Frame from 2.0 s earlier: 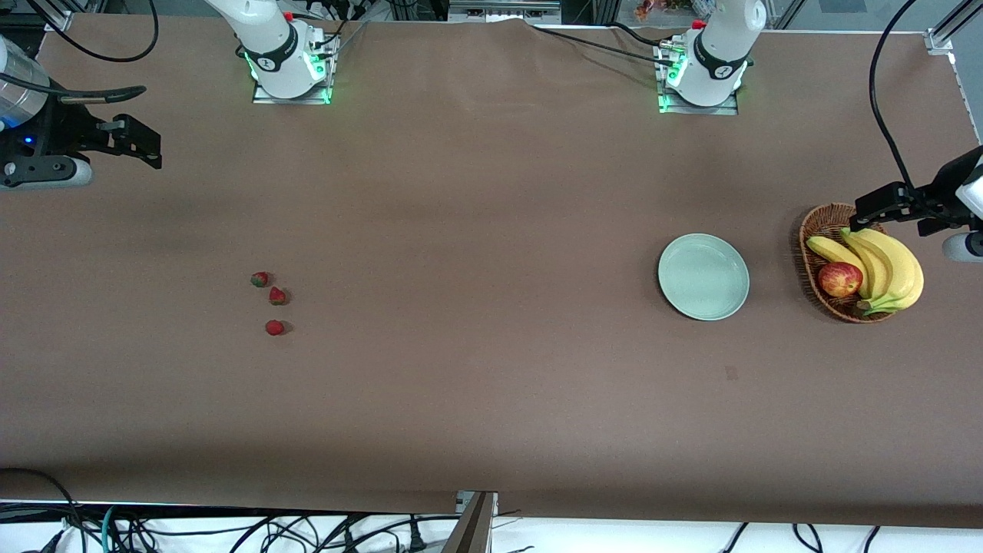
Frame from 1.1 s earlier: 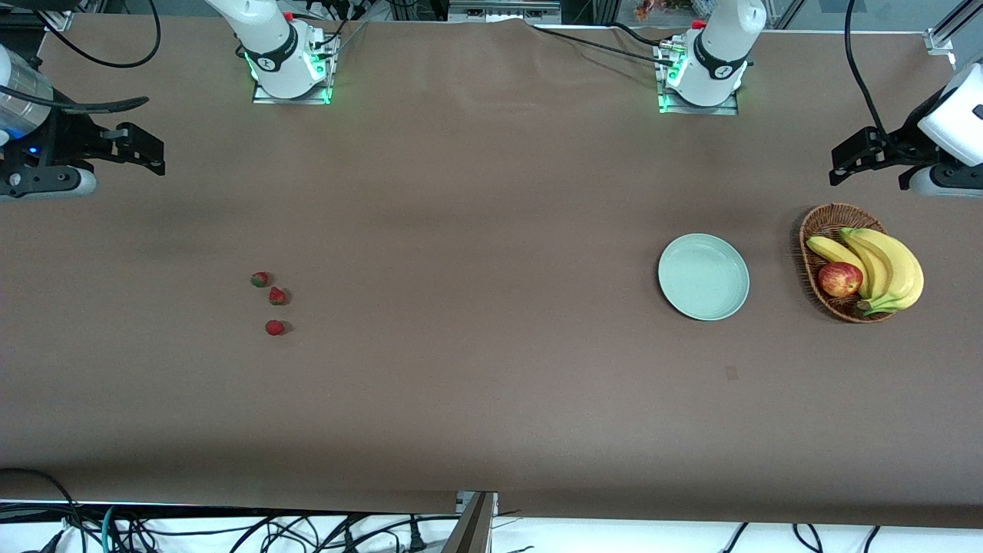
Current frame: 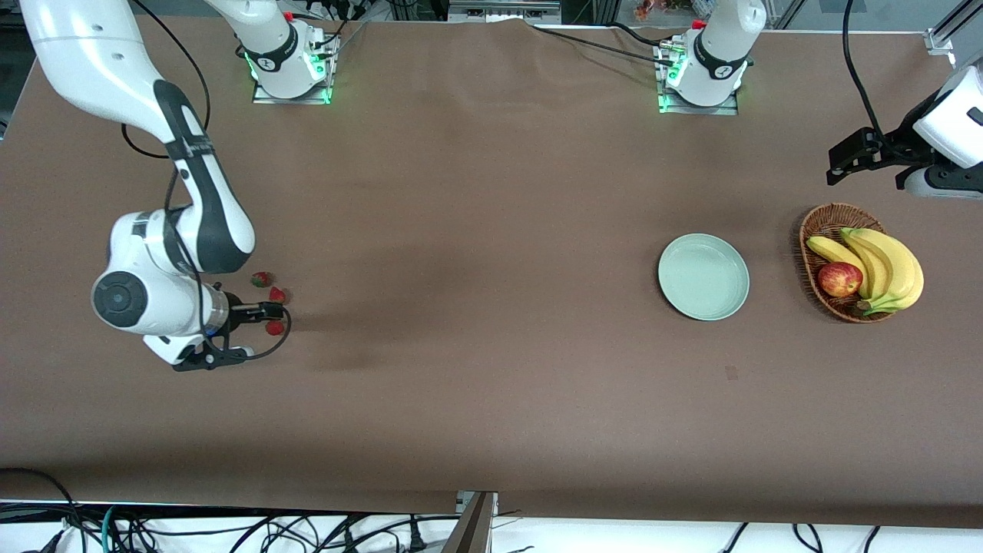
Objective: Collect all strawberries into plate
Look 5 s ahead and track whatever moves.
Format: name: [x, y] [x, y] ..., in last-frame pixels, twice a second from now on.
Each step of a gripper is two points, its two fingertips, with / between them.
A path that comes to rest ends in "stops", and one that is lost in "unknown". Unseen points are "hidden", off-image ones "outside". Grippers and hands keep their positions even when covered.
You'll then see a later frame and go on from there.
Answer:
red strawberry: [275, 327] [275, 327] hidden hidden hidden hidden hidden [565, 261] [565, 261] hidden hidden
robot's left gripper: [831, 179]/[895, 182] [830, 179]/[895, 182] [830, 179]/[895, 182] [830, 179]/[894, 182] [830, 179]/[894, 182] [830, 179]/[894, 182] [827, 179]/[891, 183] [713, 207]/[764, 216] [604, 273]/[647, 268] [554, 272]/[593, 264] [551, 262]/[589, 256]
robot's right gripper: [232, 322]/[275, 316] [248, 335]/[289, 330] [265, 335]/[285, 333] [285, 330]/[302, 327] [455, 279]/[471, 281] [549, 252]/[564, 255] [500, 274]/[540, 280] [347, 309]/[391, 305] [274, 323]/[316, 314] [251, 310]/[292, 300] [252, 307]/[290, 297]

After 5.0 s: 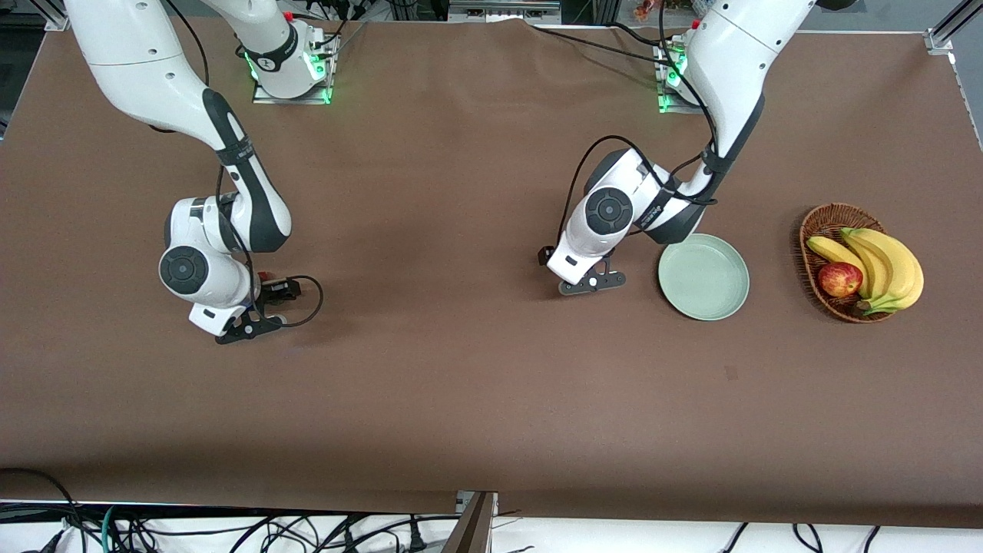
robot's left gripper: [551, 263]/[589, 256] [555, 266]/[578, 262] [567, 267]/[580, 265] [653, 275]/[668, 275] [711, 280]/[725, 283] [701, 280]/[716, 283] [688, 276]/[727, 284] [615, 266]/[656, 265] [543, 259]/[580, 248] [541, 263]/[576, 250] [547, 260]/[564, 253]
robot's right gripper: [251, 307]/[290, 297] [267, 305]/[283, 301] [329, 296]/[343, 294] [448, 265]/[461, 267] [537, 257]/[550, 260] [535, 264]/[560, 268] [398, 288]/[442, 287] [275, 314]/[318, 306] [241, 299]/[283, 291] [230, 288]/[270, 281] [245, 285]/[259, 283]

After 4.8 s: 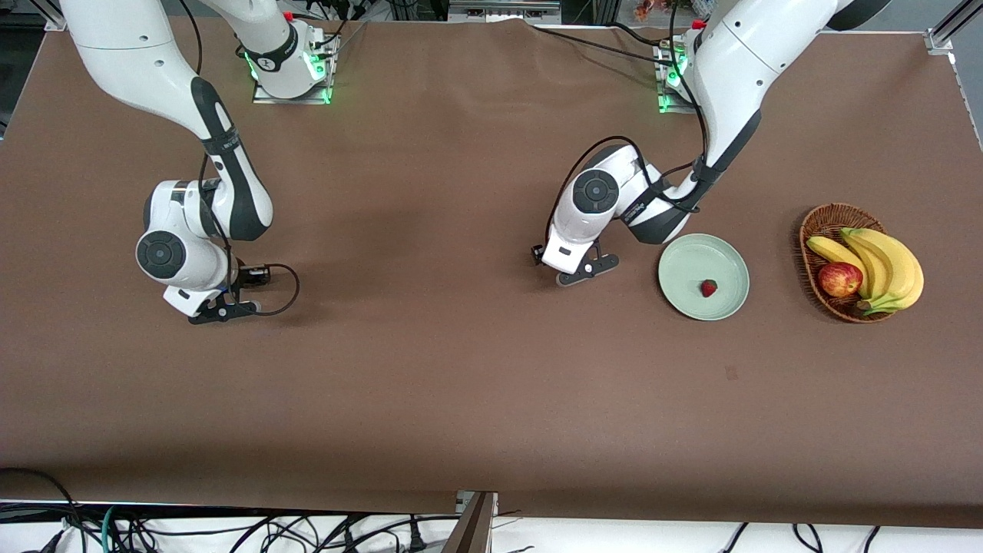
robot's left gripper: [544, 261]/[570, 252] [551, 261]/[563, 256] [607, 276]/[621, 272] [676, 281]/[691, 281] [695, 278]/[708, 280] [679, 275]/[710, 282] [636, 265]/[678, 266] [561, 262]/[598, 248] [546, 268]/[578, 249] [550, 263]/[569, 252] [581, 259]/[593, 252]
robot's right gripper: [238, 285]/[260, 281] [269, 291]/[282, 289] [365, 279]/[378, 279] [497, 253]/[510, 257] [551, 260]/[564, 262] [524, 274]/[558, 277] [402, 294]/[447, 288] [274, 287]/[326, 284] [154, 188]/[213, 189] [94, 146]/[156, 152] [105, 151]/[168, 154]

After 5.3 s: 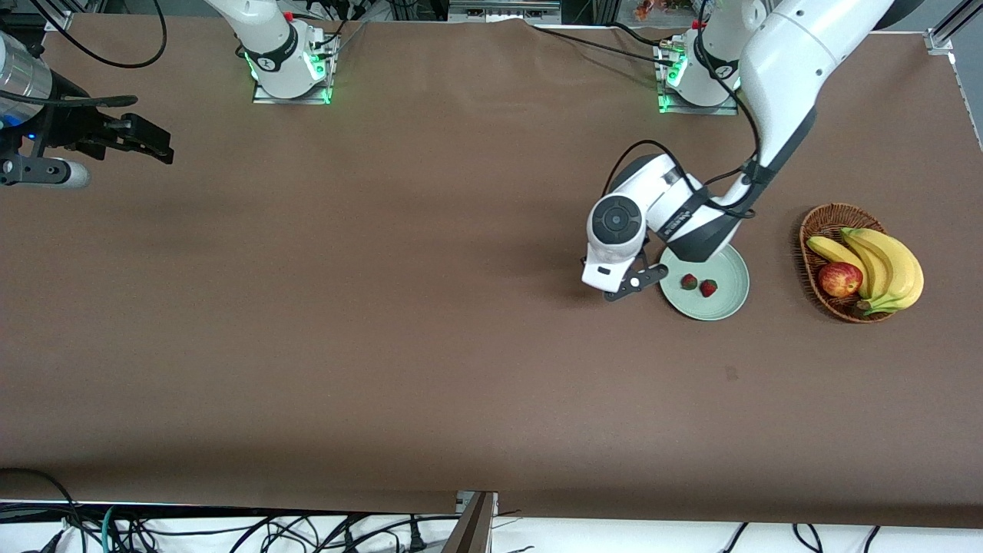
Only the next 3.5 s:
robot's left gripper: [609, 261]/[623, 254] [680, 263]/[696, 261] [708, 271]/[731, 272] [703, 268]/[745, 270] [727, 268]/[775, 271] [802, 247]/[859, 253] [842, 215]/[906, 223] [808, 211]/[871, 218]

